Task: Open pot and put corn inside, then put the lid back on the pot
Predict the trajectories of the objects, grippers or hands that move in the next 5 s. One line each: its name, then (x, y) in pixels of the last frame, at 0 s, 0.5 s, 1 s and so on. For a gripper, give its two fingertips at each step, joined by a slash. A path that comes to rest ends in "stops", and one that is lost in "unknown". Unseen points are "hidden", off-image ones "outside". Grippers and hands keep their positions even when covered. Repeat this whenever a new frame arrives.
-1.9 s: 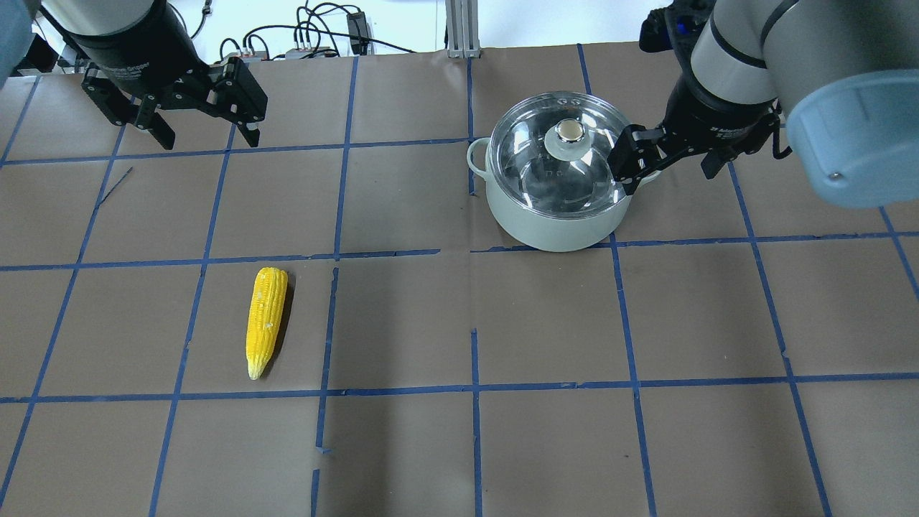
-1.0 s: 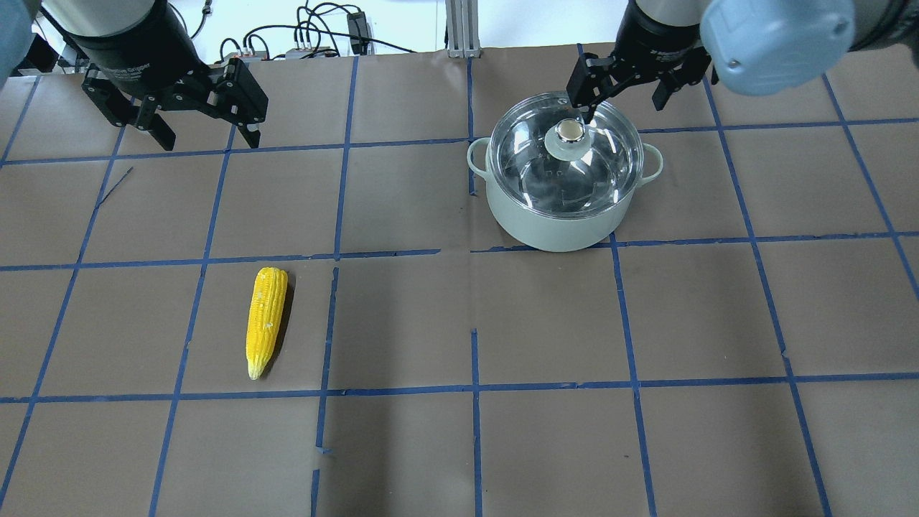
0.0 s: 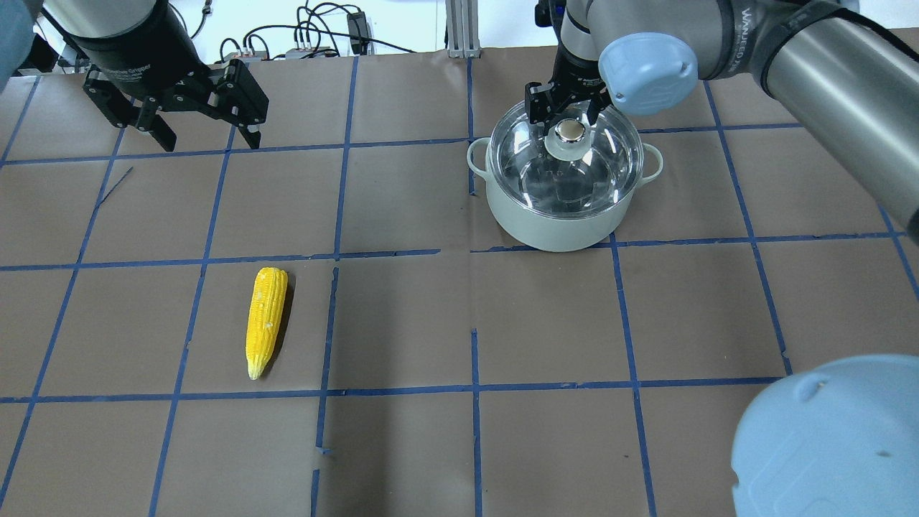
glass pot lid with metal knob: (564, 155) (564, 155) (572, 148) (628, 145) (663, 162) (686, 186) (698, 199) (702, 201) (709, 203) stops
yellow corn cob: (266, 320) (266, 320) (266, 320) (266, 320) (266, 320) (266, 320) (278, 309) (351, 248) (433, 194) (480, 180) (528, 166)
robot's left gripper: (176, 144)/(254, 142) (174, 144)/(253, 144) (174, 155)/(251, 156) (185, 238)/(248, 240) (225, 292)/(278, 295) (243, 300)/(290, 303) (264, 292)/(284, 293) (337, 224)/(351, 224) (444, 149)/(460, 149) (521, 118)/(537, 119) (541, 135)/(555, 136)
robot's right gripper: (544, 133)/(590, 124) (552, 137)/(580, 131) (558, 130)/(588, 124) (608, 117)/(644, 110) (668, 142)/(707, 136) (680, 168)/(720, 162) (682, 171)/(722, 166) (685, 173)/(725, 168) (695, 175)/(736, 170) stops

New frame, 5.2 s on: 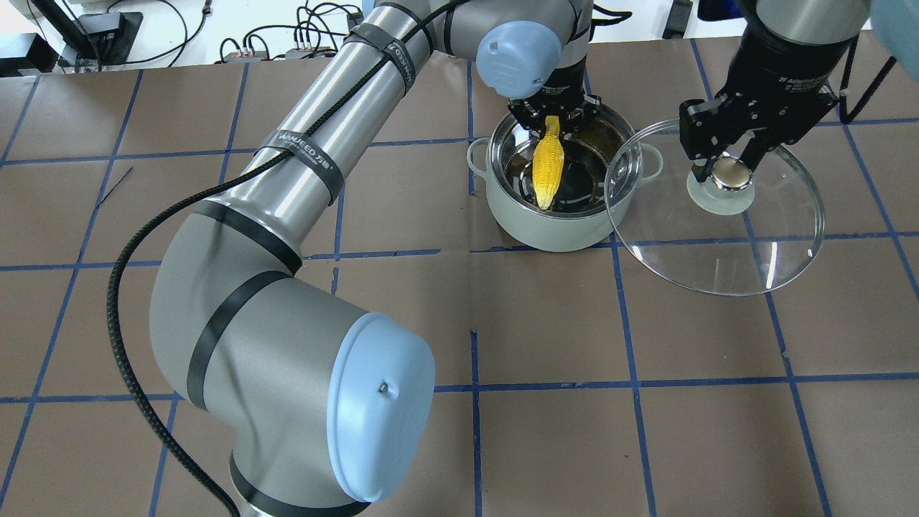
glass pot lid with metal knob: (714, 207) (713, 207) (709, 203) (665, 181) (618, 151) (584, 148) (575, 150) (572, 153) (569, 156) stops
robot's left gripper: (540, 141)/(554, 142) (527, 139)/(563, 142) (483, 116)/(540, 119) (416, 92)/(478, 94) (303, 119)/(371, 119) (226, 156)/(300, 154) (210, 164)/(284, 162) stops
robot's right gripper: (698, 179)/(739, 173) (698, 179)/(738, 173) (694, 176)/(735, 170) (652, 159)/(689, 152) (603, 131)/(636, 124) (567, 122)/(597, 115) (559, 132)/(587, 124) (558, 138)/(587, 130) stops

